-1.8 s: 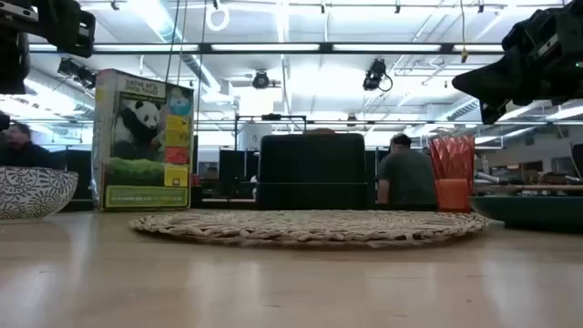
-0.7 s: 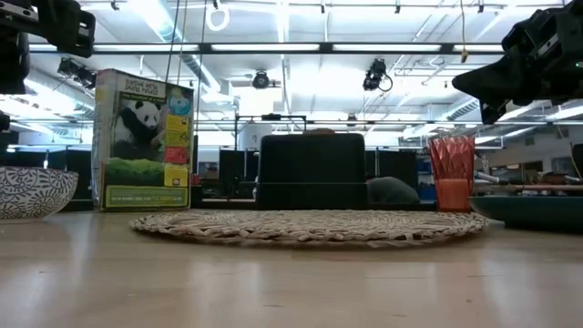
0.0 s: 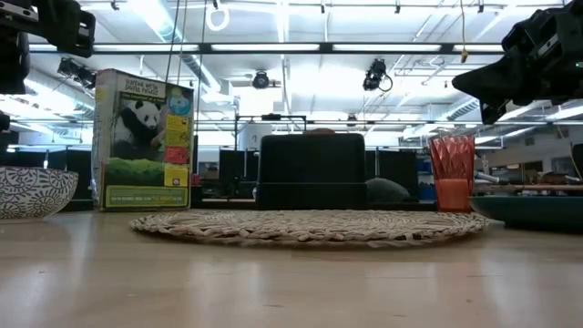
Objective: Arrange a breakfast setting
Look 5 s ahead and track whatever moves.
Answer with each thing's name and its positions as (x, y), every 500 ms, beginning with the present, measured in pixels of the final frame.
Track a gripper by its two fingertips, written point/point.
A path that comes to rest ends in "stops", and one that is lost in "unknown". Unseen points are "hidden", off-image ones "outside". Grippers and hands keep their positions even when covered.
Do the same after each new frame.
robot's left gripper: outside outside outside outside outside outside outside outside outside (154, 44)/outside (144, 11)/outside
robot's right gripper: (450, 83)/(449, 85) (450, 83)/(449, 85) (450, 83)/(449, 85) (449, 83)/(449, 85) (448, 74)/(447, 75) (443, 62)/(443, 63) (417, 47)/(417, 47) outside outside outside outside

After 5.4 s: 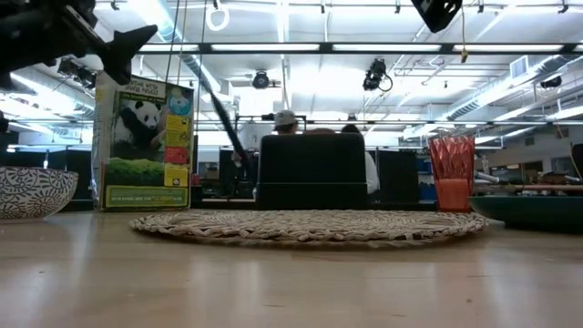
black and white patterned bowl: (23, 192) (23, 192) (23, 192) (23, 192) (22, 192) (82, 173) (157, 149) (232, 126) (265, 151) (298, 176) (313, 187)
robot's left gripper: (159, 31)/outside (166, 17)/(165, 13) (80, 56)/(79, 54) (33, 131)/(28, 123) (23, 188)/(24, 191) (21, 190)/(21, 190) (67, 142)/(65, 141) (223, 125)/(221, 125) (286, 176)/(285, 176) (293, 177)/(290, 179) (307, 165)/(303, 172)
robot's right gripper: outside outside outside/(373, 3) (364, 6)/(361, 20) (367, 1)/(363, 17) outside/(365, 14) outside (423, 30)/(412, 40) (446, 61)/(432, 71) (452, 70)/(438, 82) (450, 70)/(437, 82)

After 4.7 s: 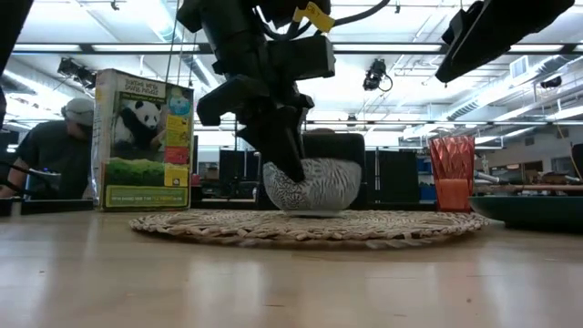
dark green plate: (563, 212) (563, 212) (563, 212) (563, 212) (563, 212) (563, 212) (563, 212) (563, 212) (563, 212) (563, 212) (542, 176)
robot's left gripper: (300, 174)/(297, 176) (302, 142)/(296, 149) (262, 25)/(255, 11) outside outside outside outside outside outside outside outside
robot's right gripper: (451, 70)/(438, 82) (443, 70)/(432, 81) (426, 67)/(418, 78) (404, 36)/(397, 48) (405, 37)/(398, 48) outside/(423, 21) (448, 1)/(432, 23) (540, 49)/(522, 63) (581, 149)/(579, 149) (522, 215)/(529, 213) (542, 205)/(542, 205)

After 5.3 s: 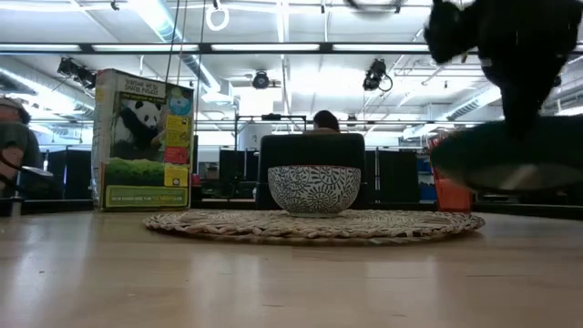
black and white patterned bowl: (314, 190) (314, 190) (314, 190) (315, 190) (323, 190) (329, 190) (330, 190) (332, 186) (334, 184) (334, 191) (334, 191)
dark green plate: (530, 154) (460, 78) (289, 86) (189, 126) (203, 177) (210, 195) (211, 202) stops
robot's right gripper: (517, 139)/(517, 139) (485, 35)/(484, 36) (520, 102)/(517, 102) (261, 158)/(260, 157) (262, 190)/(261, 189) (302, 171)/(288, 165) (336, 179)/(331, 177) (340, 187)/(339, 187) (339, 189)/(337, 189) (339, 177)/(333, 175) (315, 96)/(312, 100)

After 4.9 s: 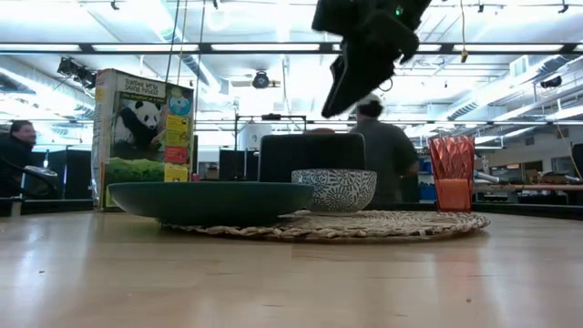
slice of toast: (321, 151) (321, 151) (321, 151) (321, 151) (321, 151) (321, 151) (321, 151) (321, 151) (322, 153) (326, 109) (288, 96)
robot's left gripper: outside outside (210, 49)/(203, 39) (205, 66)/(199, 57) (197, 34)/(191, 21) (185, 24)/(176, 10) (162, 34)/(149, 18) (164, 34)/(152, 20) (165, 24)/(152, 9) (166, 9)/outside (172, 3)/outside
robot's right gripper: (329, 113)/(323, 117) (271, 66)/(276, 71) (282, 92)/(291, 95) (291, 112)/(297, 114) (268, 79)/(274, 87) (258, 45)/(264, 56) (279, 87)/(286, 93) (308, 132)/(314, 134) (317, 139)/(317, 139) (322, 89)/(323, 89) (295, 15)/(295, 15)

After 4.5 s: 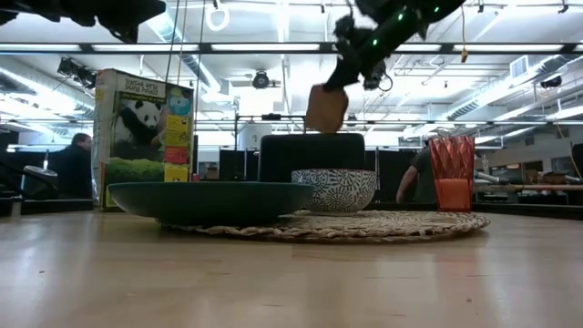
slice of toast: (326, 109) (288, 96) (249, 83) (218, 77) (216, 95) (225, 169) hidden hidden hidden hidden hidden
robot's left gripper: (166, 9)/outside (172, 3)/outside outside outside outside outside outside outside outside outside outside
robot's right gripper: (322, 89)/(323, 89) (295, 15)/(295, 15) outside (224, 49)/(225, 48) (218, 64)/(218, 64) (219, 143)/(219, 141) (222, 127)/(220, 121) outside (276, 22)/(289, 37) (286, 32)/(297, 46) (291, 20)/(298, 36)

